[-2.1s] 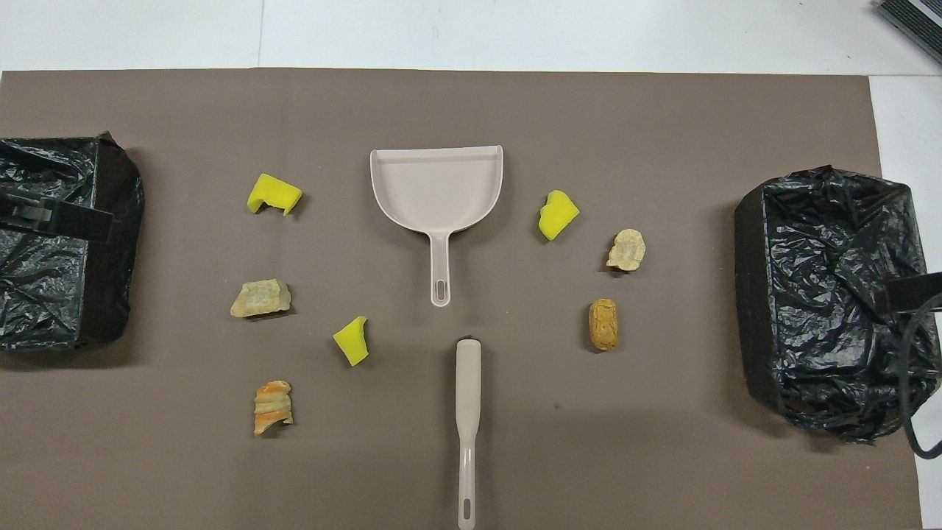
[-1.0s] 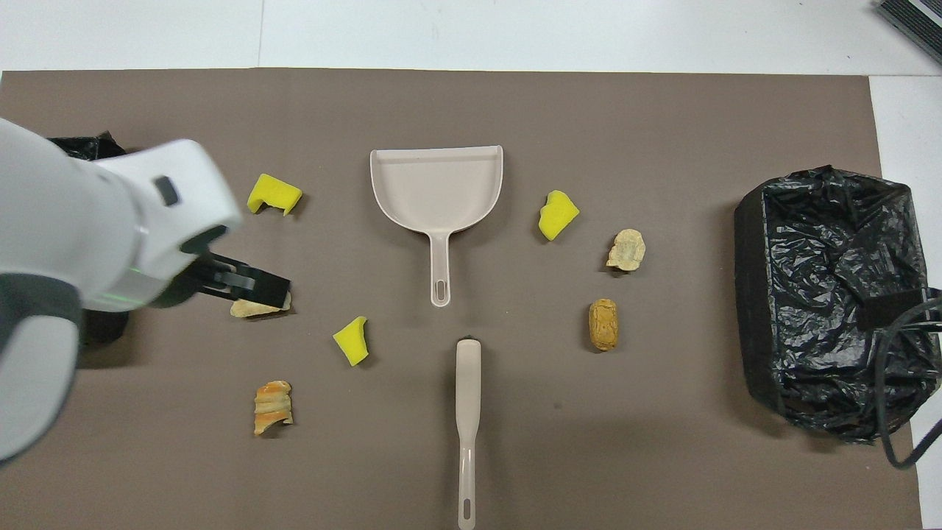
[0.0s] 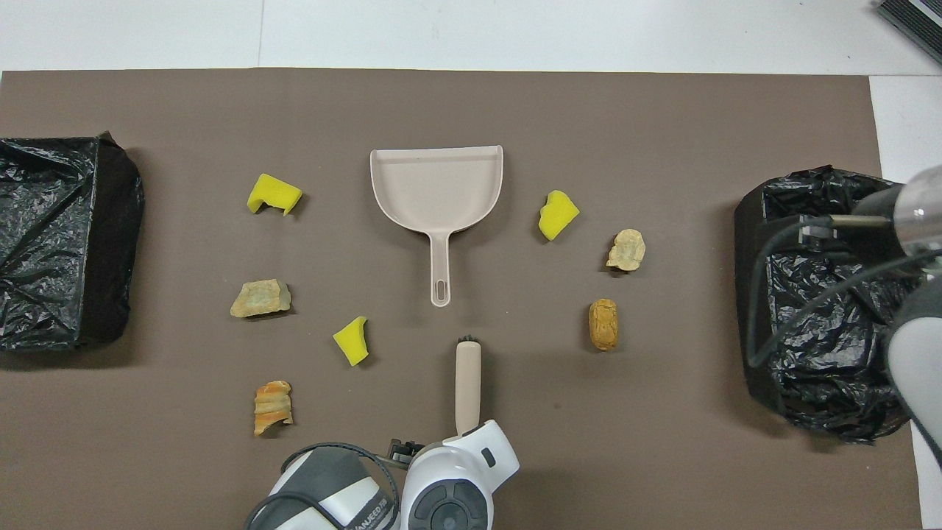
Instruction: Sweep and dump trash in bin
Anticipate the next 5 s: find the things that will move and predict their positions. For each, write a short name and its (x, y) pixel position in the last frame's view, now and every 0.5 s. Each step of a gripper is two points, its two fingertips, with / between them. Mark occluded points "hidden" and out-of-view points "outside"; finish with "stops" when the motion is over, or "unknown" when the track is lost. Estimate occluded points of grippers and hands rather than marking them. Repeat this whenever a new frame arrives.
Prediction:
beige dustpan: (437, 206) (437, 206) (437, 206) (437, 206) (437, 206) (441, 206) (465, 203) (512, 211) (529, 284) (517, 320) (502, 333)
beige hand brush: (468, 430) (469, 436) (469, 436) (469, 436) (466, 436) (369, 398) (266, 283) (227, 186) (210, 160) (209, 194) (220, 261)
notched yellow sponge piece: (274, 194) (274, 194) (274, 194) (274, 194) (274, 194) (274, 194) (274, 194) (274, 194) (274, 194) (277, 211) (293, 262)
robot's left gripper: (468, 461)/(413, 447) (480, 463)/(425, 451) (491, 455)/(434, 452) (491, 460)/(447, 462) (471, 463)/(455, 462) (363, 416)/(347, 410) (247, 317)/(234, 306) (205, 206)/(195, 193) (181, 166)/(175, 151) (187, 205)/(183, 192) (188, 282)/(182, 269)
robot's right gripper: (832, 253)/(756, 246) (642, 211)/(576, 199) (522, 233)/(463, 223) (472, 250)/(418, 243) (467, 256)/(414, 252) (454, 256)/(426, 253) (481, 254)/(463, 256) (584, 261)/(569, 276) (614, 286)/(611, 305) (585, 315)/(585, 335) (568, 322)/(568, 342)

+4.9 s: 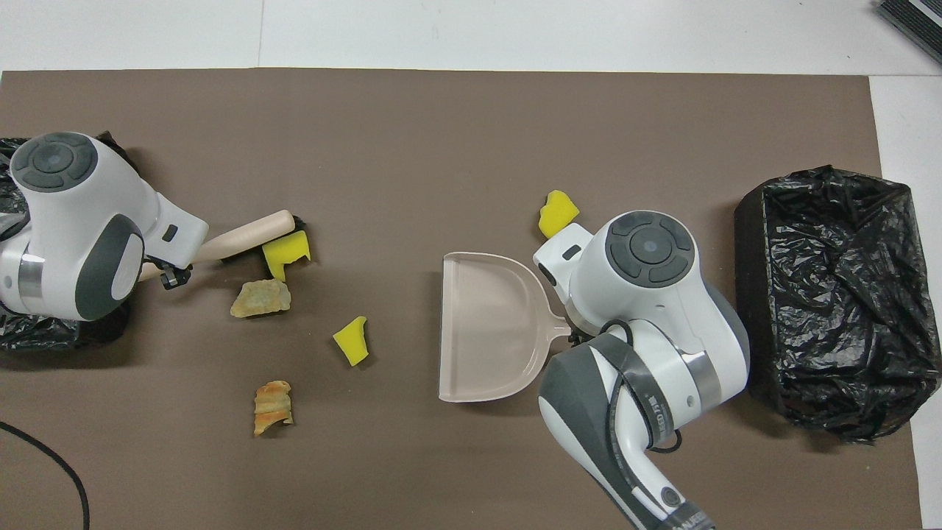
beige dustpan: (505, 328) (493, 347) (488, 354) (478, 359) (469, 364) (469, 364) (470, 364) (472, 365) (474, 365) stops
beige hand brush: (212, 249) (243, 294) (206, 332) (230, 356) (292, 364) (378, 392) (401, 399) (362, 371) (316, 316) (288, 237) (317, 263)
notched yellow sponge piece: (286, 253) (313, 287) (322, 291) (327, 290) (340, 276) (350, 255) (350, 255) (350, 255) (350, 255) (350, 255) (365, 267)
small yellow sponge wedge: (352, 340) (352, 340) (352, 340) (352, 340) (367, 334) (425, 331) (479, 354) (482, 359) (485, 362) stops
croissant piece: (261, 299) (273, 319) (282, 321) (290, 320) (327, 314) (392, 305) (415, 311) (409, 304) (410, 302) (420, 303) (421, 303)
robot's left gripper: (183, 263)/(178, 249) (215, 319)/(207, 307) (194, 356)/(179, 348) (226, 381)/(209, 381) (307, 383)/(292, 385) (392, 411)/(377, 414) (437, 442)/(421, 444) (387, 406)/(370, 405) (303, 335)/(288, 331) (276, 253)/(263, 247) (299, 280)/(286, 273)
robot's right gripper: (576, 316)/(576, 336) (557, 336)/(556, 356) (550, 342)/(550, 362) (544, 346)/(543, 365) (536, 356)/(536, 375) (537, 356)/(536, 375) (537, 357)/(536, 376) (540, 359)/(539, 378) (546, 366)/(543, 385) stops

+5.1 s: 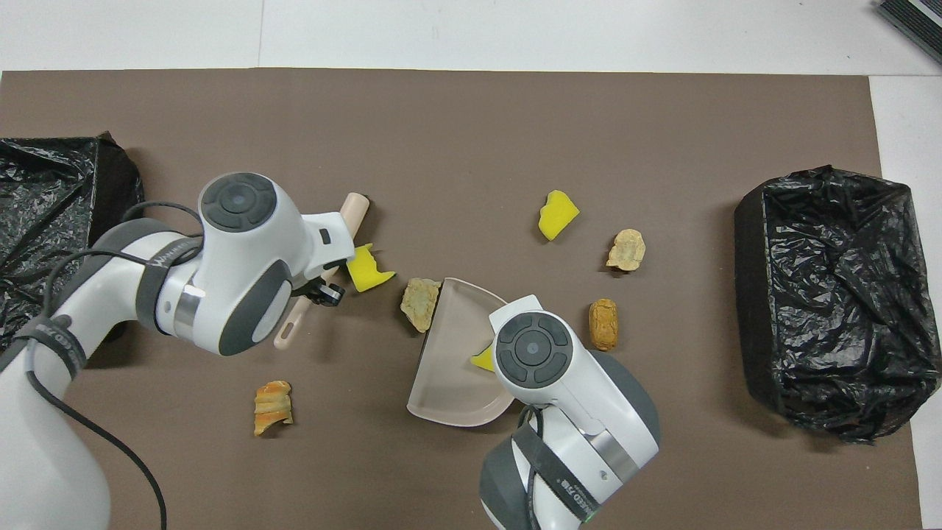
beige dustpan: (477, 358) (481, 352) (481, 352) (488, 351) (493, 356) (487, 367) (488, 373) (497, 376) (496, 369) (484, 369) (470, 376)
beige hand brush: (324, 271) (375, 365) (400, 395) (358, 413) (278, 436) (225, 459) (260, 425) (328, 381) (348, 374) (347, 380) (358, 391)
notched yellow sponge piece: (368, 269) (434, 304) (451, 316) (455, 322) (452, 331) (443, 344) (444, 352) (450, 357) (449, 348) (440, 344) (431, 348)
small yellow sponge wedge: (492, 358) (494, 351) (495, 350) (501, 349) (504, 352) (498, 360) (500, 366) (506, 370) (505, 364) (494, 367) (479, 376)
croissant piece: (421, 303) (465, 309) (470, 314) (476, 315) (476, 320) (467, 331) (467, 338) (472, 341) (471, 333) (464, 332) (456, 338)
croissant piece: (272, 406) hidden hidden hidden hidden (273, 405) (286, 395) (351, 352) (375, 344) (378, 340) (387, 337)
robot's left gripper: (314, 293)/(301, 287) (367, 392)/(353, 386) (403, 415)/(388, 409) (352, 453)/(334, 448) (260, 472)/(241, 475) (232, 490)/(214, 496) (277, 445)/(261, 453) (348, 398)/(333, 405) (370, 388)/(355, 394) (347, 400)/(331, 402) (364, 414)/(349, 415)
robot's right gripper: (550, 372)/(544, 390) (553, 363)/(548, 381) (553, 363)/(548, 381) (556, 359)/(551, 377) (561, 364)/(558, 384) (560, 363)/(558, 382) (559, 365)/(558, 384) (568, 365)/(567, 385) (565, 360)/(564, 380) (549, 372)/(545, 391) (538, 383)/(533, 402)

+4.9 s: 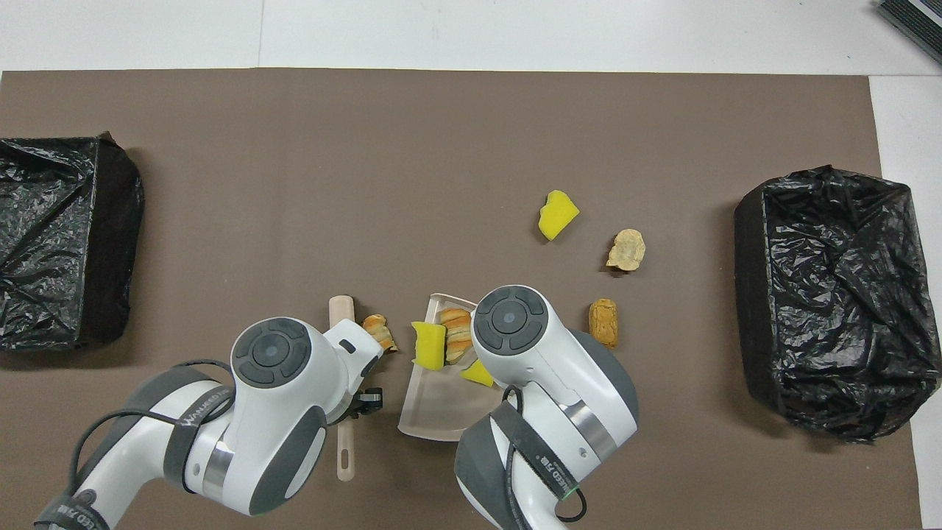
beige dustpan: (469, 372) (471, 385) (475, 387) (485, 384) (508, 371) (510, 373) (526, 373) (532, 393) (528, 397) (522, 396) (520, 396)
beige hand brush: (343, 387) (399, 401) (416, 420) (405, 440) (399, 432) (391, 408) (389, 397) (384, 398) (396, 412) (425, 434) (447, 449)
notched yellow sponge piece: (428, 344) (438, 356) (454, 363) (462, 362) (482, 352) (490, 354) (505, 354) (511, 374) (506, 379) (503, 382) (508, 387)
small yellow sponge wedge: (480, 372) (478, 384) (488, 393) (497, 385) (518, 372) (528, 370) (546, 366) (553, 384) (547, 389) stops
croissant piece: (455, 334) (459, 347) (470, 357) (482, 352) (500, 339) (506, 338) (522, 336) (527, 355) (522, 361) stops
croissant piece: (377, 334) (417, 344) (441, 367) (436, 374) (434, 375) (434, 375) (443, 375) (445, 375) (450, 378) (473, 398) (503, 424)
robot's left gripper: (353, 409)/(337, 410) (407, 425)/(392, 426) (433, 450)/(417, 450) (413, 474)/(395, 473) (402, 479)/(384, 476) (390, 433)/(374, 429) (391, 423)/(376, 418) (387, 421)/(372, 417) (387, 434)/(372, 429) (428, 474)/(413, 468) (455, 485)/(439, 481)
robot's right gripper: (540, 379)/(535, 397) (540, 396)/(535, 414) (540, 403)/(535, 421) (546, 397)/(542, 415) (574, 376)/(572, 395) (585, 372)/(584, 391) (598, 361)/(599, 380) (610, 375)/(612, 394) (599, 385)/(600, 405) (591, 387)/(591, 407) (588, 389)/(589, 408)

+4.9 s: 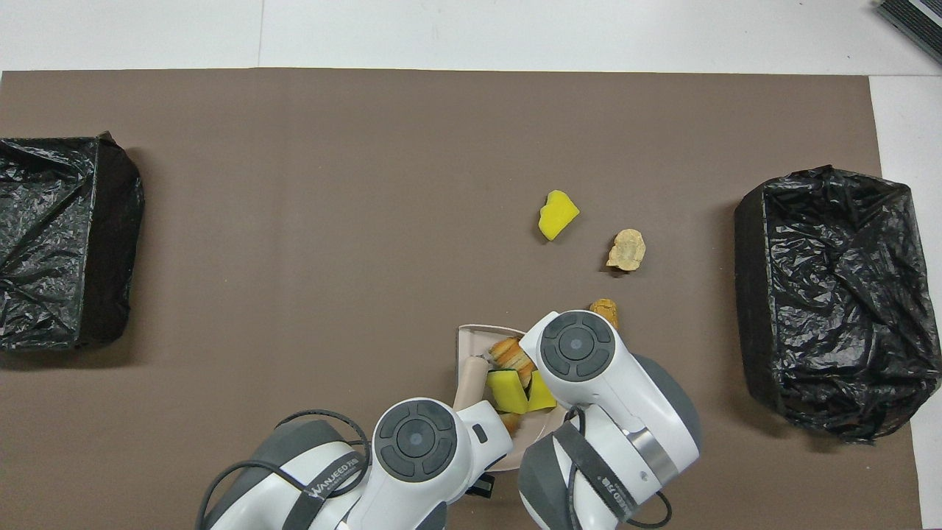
beige dustpan: (517, 397) (529, 390) (586, 327) (727, 232) (833, 257) (896, 277) (898, 284) (913, 277) (912, 240) (786, 194) (598, 194)
beige hand brush: (452, 449) (435, 448) (409, 459) (424, 471) (431, 470) stops
notched yellow sponge piece: (506, 390) (512, 380) (566, 319) (710, 226) (819, 250) (879, 273) (840, 292) (787, 297) (789, 292) (789, 292) hidden
small yellow sponge wedge: (542, 390) (550, 384) (603, 325) (749, 242) (863, 258) (928, 273) (894, 286) (843, 298) (843, 306) (843, 306) hidden
croissant piece: (512, 359) (525, 354) (579, 292) (728, 198) (837, 220) (894, 242) (852, 258) (800, 260) (804, 256) (804, 256) hidden
croissant piece: (500, 424) (509, 423) (554, 363) (686, 275) (807, 301) (881, 323) (860, 332) (811, 331) (802, 333) (802, 333) hidden
robot's left gripper: (456, 479)/(440, 474) (440, 478)/(423, 475) (415, 487)/(397, 487) (432, 495)/(416, 496) (442, 498)/(426, 500) (443, 489)/(428, 491) (440, 502)/(424, 502) (445, 501)/(414, 499) (417, 431)/(356, 419) (255, 320)/(184, 299) (147, 276)/(64, 252)
robot's right gripper: (589, 388)/(590, 407) (602, 381)/(602, 400) (654, 326)/(654, 346) (817, 252)/(814, 273) outside outside outside outside outside (902, 228)/(886, 248) (625, 272)/(604, 278)

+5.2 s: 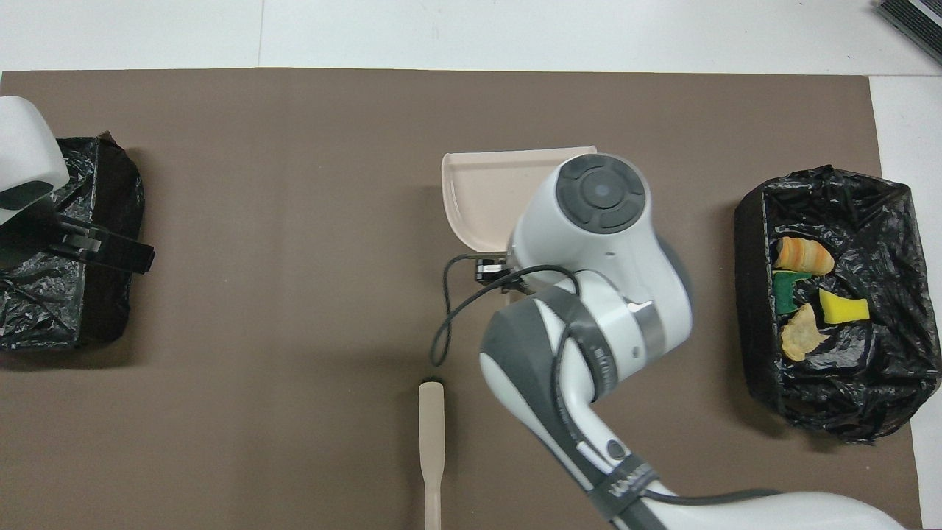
beige dustpan: (521, 211) (415, 266) (431, 250) (425, 256) (425, 256) (425, 256) (425, 256) (425, 256) (425, 256) (438, 253) (438, 245)
robot's left gripper: (143, 258)/(59, 236) (125, 251)/(40, 231) (118, 251)/(32, 231) (131, 253)/(47, 232) (144, 254)/(60, 231) (223, 270)/(142, 244) (380, 317)/(311, 295) (451, 315)/(394, 299) (455, 312)/(402, 301) (442, 317)/(413, 310) (424, 309)/(406, 302)
robot's right gripper: (522, 287)/(502, 286) (410, 339)/(390, 336) (441, 310)/(423, 309) (433, 316)/(414, 316) (487, 269)/(436, 273) (605, 212)/(544, 219) (569, 345)/(501, 350) (569, 480)/(504, 486) outside outside outside

